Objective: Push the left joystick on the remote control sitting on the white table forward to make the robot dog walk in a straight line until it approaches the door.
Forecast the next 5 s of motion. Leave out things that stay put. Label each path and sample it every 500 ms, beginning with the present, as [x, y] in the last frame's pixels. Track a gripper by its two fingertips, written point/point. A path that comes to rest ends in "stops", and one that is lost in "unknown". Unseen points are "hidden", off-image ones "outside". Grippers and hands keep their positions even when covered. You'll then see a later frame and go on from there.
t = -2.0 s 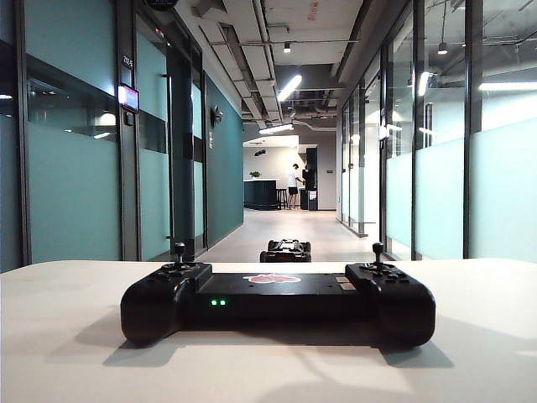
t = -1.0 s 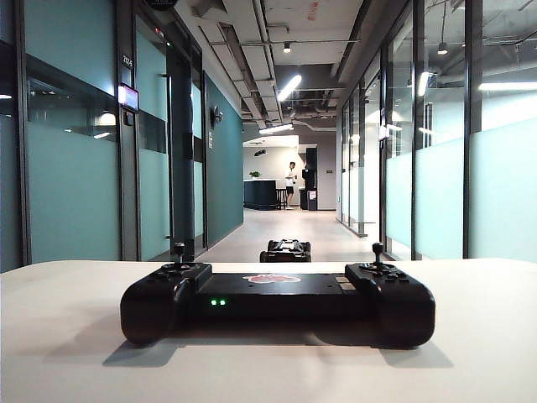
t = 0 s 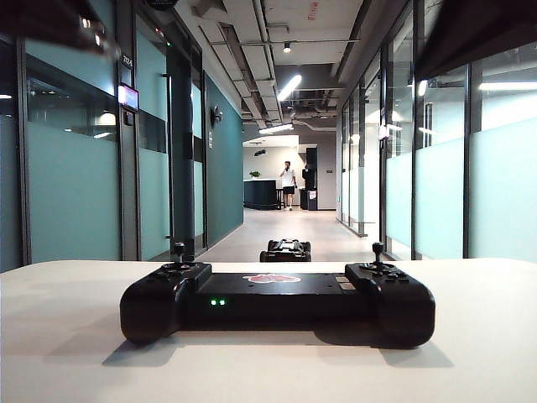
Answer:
robot's left gripper: [114, 56]/[114, 56] [130, 60]/[130, 60] [135, 51]/[135, 51] [138, 49]/[138, 49] [138, 49]/[138, 49] [138, 49]/[138, 49] [138, 49]/[138, 49] [166, 122]/[166, 122] [173, 224]/[173, 224] [193, 245]/[193, 245] [200, 262]/[200, 262]
robot's right gripper: [421, 77]/[423, 78] [381, 148]/[407, 156] [351, 225]/[441, 247] [356, 267]/[447, 282] [352, 312]/[444, 318] [358, 320]/[423, 326] [363, 318]/[419, 325] [366, 318]/[418, 325] [374, 320]/[427, 326] [377, 320]/[430, 326] [378, 321]/[432, 327]

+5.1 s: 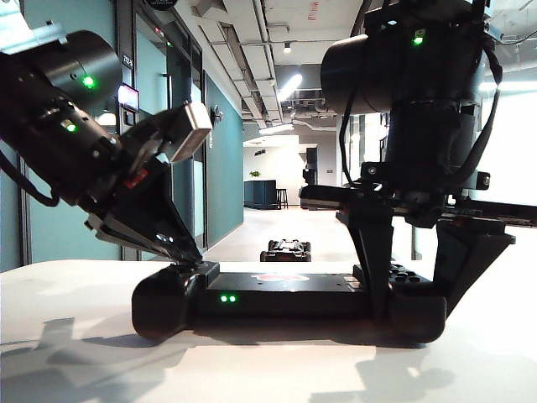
black robot dog: [285, 252] [285, 252] [285, 252] [288, 248] [293, 240] [298, 235] [301, 231] [304, 228] stops
robot's left gripper: [201, 264]/[201, 264] [205, 264]/[205, 264] [211, 264]/[211, 264] [212, 264]/[212, 264] [212, 264]/[212, 264] [212, 264]/[212, 264] [212, 264]/[212, 264] [189, 110]/[189, 110] outside outside outside
robot's right gripper: [379, 321]/[433, 327] [380, 321]/[434, 327] [382, 322]/[435, 327] [382, 322]/[436, 327] [382, 322]/[436, 327] [383, 322]/[436, 327] [383, 322]/[437, 327] [384, 323]/[437, 327] [372, 323]/[453, 327] [411, 230]/[474, 230] [472, 73]/[474, 73]

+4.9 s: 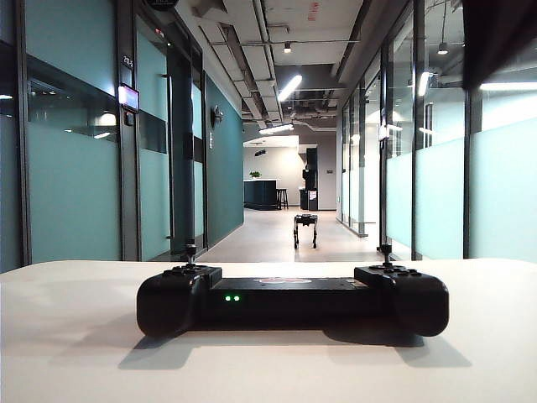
robot's left gripper: outside [7, 32]/[7, 32] outside outside outside outside outside outside stops
robot's right gripper: [473, 84]/[475, 84] [464, 59]/[466, 60] [465, 63]/[467, 63] [465, 63]/[467, 64] [465, 63]/[467, 64] [465, 63]/[467, 64] [465, 63]/[467, 64] [465, 63]/[467, 63] [465, 63]/[467, 64] [465, 63]/[467, 64] [533, 38]/[535, 38]

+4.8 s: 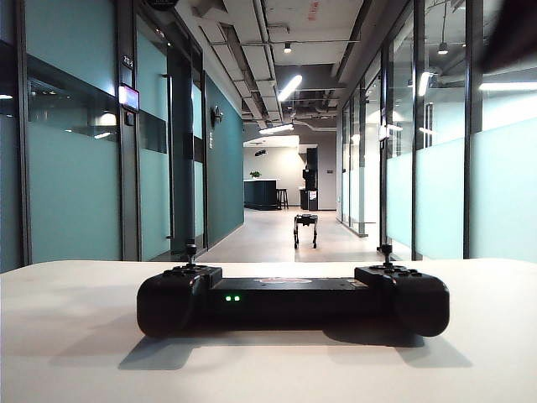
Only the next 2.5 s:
robot's right gripper: [500, 59]/[502, 59] outside outside [487, 2]/outside outside outside

